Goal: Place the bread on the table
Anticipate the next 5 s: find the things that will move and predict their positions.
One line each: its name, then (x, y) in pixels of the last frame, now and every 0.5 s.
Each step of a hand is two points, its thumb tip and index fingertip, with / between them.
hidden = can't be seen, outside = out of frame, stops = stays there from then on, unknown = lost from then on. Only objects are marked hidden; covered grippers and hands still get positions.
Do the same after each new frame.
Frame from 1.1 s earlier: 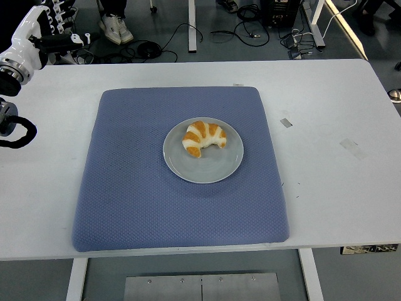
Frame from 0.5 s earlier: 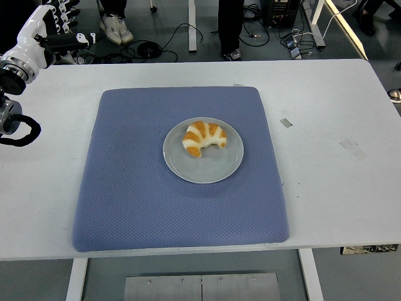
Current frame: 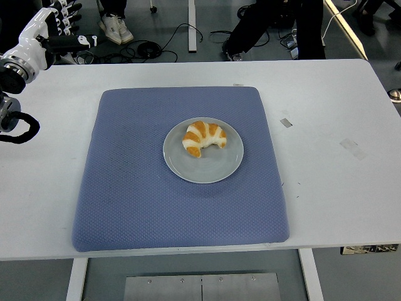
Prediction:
white and black robot hand: (107, 38)/(81, 16) (126, 59)/(106, 16) (173, 86)/(166, 36) (194, 111)/(196, 62) (209, 133)/(217, 86) (208, 145)/(218, 100) (202, 150)/(213, 114) (202, 146)/(215, 112) (204, 147)/(218, 116) (206, 143)/(218, 120) (206, 144)/(218, 121)

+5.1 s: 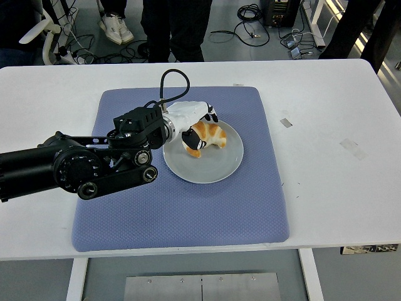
striped croissant bread: (204, 137) (200, 140) (198, 135) (190, 124) (161, 110) (127, 112) (127, 121) (125, 124) stops
white and black robot hand: (206, 144)/(217, 122) (203, 147)/(214, 128) (202, 137)/(211, 123) (194, 126)/(203, 112) (165, 111)/(173, 96) (132, 113)/(139, 99) (131, 123)/(139, 108) (130, 129)/(138, 101) (131, 104)/(132, 62) (132, 68)/(122, 26) (69, 29)/(48, 8)

